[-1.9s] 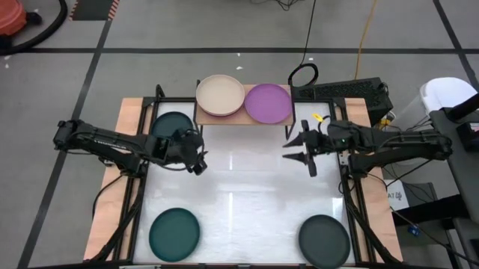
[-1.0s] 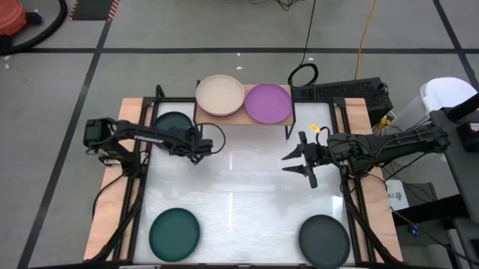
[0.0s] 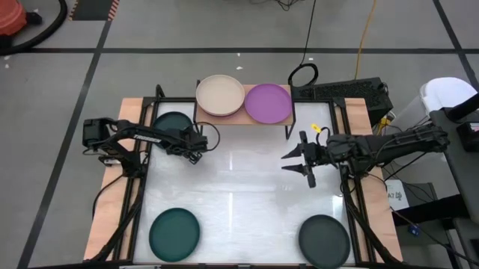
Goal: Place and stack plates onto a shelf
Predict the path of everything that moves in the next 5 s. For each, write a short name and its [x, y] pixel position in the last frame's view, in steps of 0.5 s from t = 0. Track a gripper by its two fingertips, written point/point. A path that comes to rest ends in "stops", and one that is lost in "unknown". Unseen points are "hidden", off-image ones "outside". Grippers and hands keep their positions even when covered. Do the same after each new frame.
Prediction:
dark blue plate: [172, 131] [171, 135] [169, 123] [166, 101] [176, 81] [249, 76] [266, 88] [268, 96] [270, 102] stops
robot's left gripper: [181, 144]/[186, 148] [183, 151]/[183, 151] [180, 135]/[180, 135] [185, 119]/[185, 119] [194, 104]/[194, 104] [248, 103]/[248, 103] [262, 112]/[262, 112] [264, 119]/[264, 120] [260, 115]/[261, 119] [258, 109]/[259, 119] [251, 110]/[254, 123]
robot's right gripper: [282, 167]/[281, 159] [282, 168]/[280, 159] [282, 168]/[280, 160] [282, 168]/[280, 160] [282, 167]/[280, 159] [285, 147]/[286, 138] [299, 132]/[302, 124] [292, 136]/[294, 128] stops

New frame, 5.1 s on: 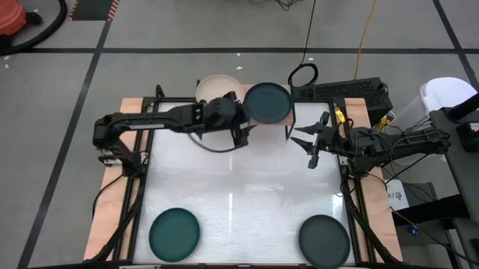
dark gray plate: [324, 241] [324, 241] [324, 241] [324, 241] [324, 241] [324, 241] [324, 241] [324, 241] [324, 241] [318, 241] [311, 235]
robot's left gripper: [252, 111]/[256, 125] [253, 138]/[256, 154] [233, 125]/[239, 137] [232, 122]/[238, 134] stops
robot's right gripper: [291, 137]/[294, 129] [290, 147]/[291, 139] [290, 147]/[292, 140] [290, 147]/[291, 140] [294, 176]/[293, 169] [304, 191]/[303, 184] [310, 214]/[309, 206] [308, 221]/[308, 214] [311, 223]/[310, 215] [311, 219]/[311, 218] [312, 209]/[312, 209]

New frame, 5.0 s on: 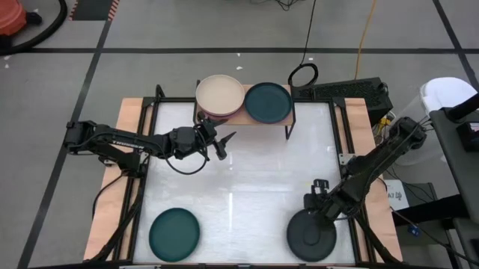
dark gray plate: [311, 235] [295, 205] [281, 165] [272, 123] [271, 112] [269, 101] [269, 106] [269, 107] [269, 107] [269, 107] [269, 102]
robot's right gripper: [312, 209]/[312, 209] [305, 182]/[305, 182] [294, 143]/[294, 143] [294, 107]/[294, 107] [288, 88]/[288, 88] [288, 87]/[288, 87] [286, 87]/[289, 85] [292, 92]/[295, 87] [288, 138]/[288, 130] [275, 138]/[277, 131] [273, 129]/[276, 122]

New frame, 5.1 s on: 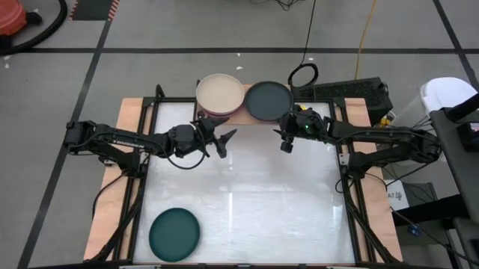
green plate: [174, 235] [174, 235] [174, 235] [174, 235] [174, 235] [174, 235] [195, 232] [222, 181] [250, 118] [267, 96] [271, 95]
robot's left gripper: [230, 119]/[237, 129] [230, 120]/[237, 131] [239, 140]/[241, 152] [201, 177]/[200, 189] [190, 203]/[188, 216] [186, 207]/[185, 214] [195, 212]/[195, 212] [232, 166]/[233, 167] [238, 91]/[239, 91] [249, 76]/[249, 76] [256, 80]/[256, 80]
robot's right gripper: [273, 129]/[276, 122] [278, 158]/[276, 150] [293, 143]/[293, 135] [290, 144]/[291, 137] [290, 146]/[291, 138] [290, 146]/[291, 139] [290, 146]/[291, 139] [298, 152]/[297, 144] stops

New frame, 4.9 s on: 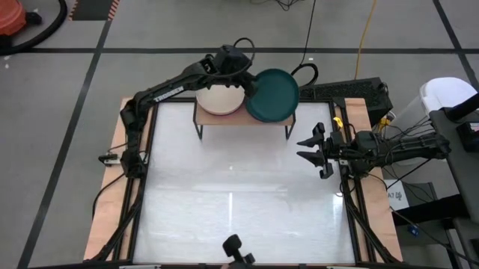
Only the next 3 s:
robot's left gripper: [256, 78]/[256, 78] [253, 78]/[254, 79] [252, 77]/[256, 82] [240, 66]/[243, 74] [221, 101]/[222, 105] [200, 125]/[200, 129] [199, 133]/[199, 137]
robot's right gripper: [297, 152]/[296, 144] [296, 153]/[295, 145] [296, 153]/[295, 145] [304, 151]/[303, 143] [317, 148]/[316, 141] [312, 152]/[312, 145] [303, 158]/[303, 151]

